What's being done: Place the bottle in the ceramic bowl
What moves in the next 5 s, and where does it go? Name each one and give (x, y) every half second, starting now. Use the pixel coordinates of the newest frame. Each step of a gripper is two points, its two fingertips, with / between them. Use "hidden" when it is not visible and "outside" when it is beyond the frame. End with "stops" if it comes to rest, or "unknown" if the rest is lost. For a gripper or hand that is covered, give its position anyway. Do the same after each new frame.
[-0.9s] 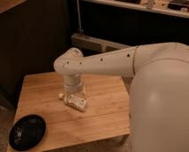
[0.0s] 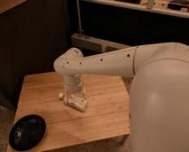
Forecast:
robot's right gripper: (67, 99)/(86, 97) (67, 99)/(86, 97) (67, 99)/(86, 97) (66, 98)/(84, 93) (67, 98)/(80, 85) (66, 98)/(78, 84) (64, 103)/(74, 89) (64, 105)/(74, 92) (67, 105)/(76, 92) (68, 106)/(77, 94) (70, 107)/(79, 95)

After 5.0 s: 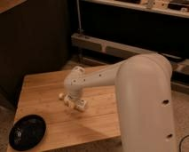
white-labelled plastic bottle: (74, 102) (74, 102) (74, 102) (72, 100) (60, 94) (41, 98) (22, 112) (16, 126) (16, 130) (17, 130) (18, 130)
robot's right gripper: (70, 107)/(79, 95) (72, 108)/(81, 97) (73, 109)/(82, 99) (76, 104)/(78, 101) (68, 95)/(69, 94) (55, 96)/(55, 95) (35, 109)/(35, 107) (27, 120)/(27, 118) (25, 126)/(25, 124) (25, 125)/(25, 123) (27, 130)/(27, 121)

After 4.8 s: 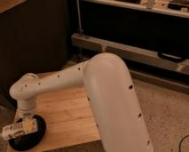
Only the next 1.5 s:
white-labelled plastic bottle: (17, 130) (20, 131) (22, 132) (24, 133)
robot's right gripper: (26, 127)/(26, 123) (29, 133)/(29, 116) stops

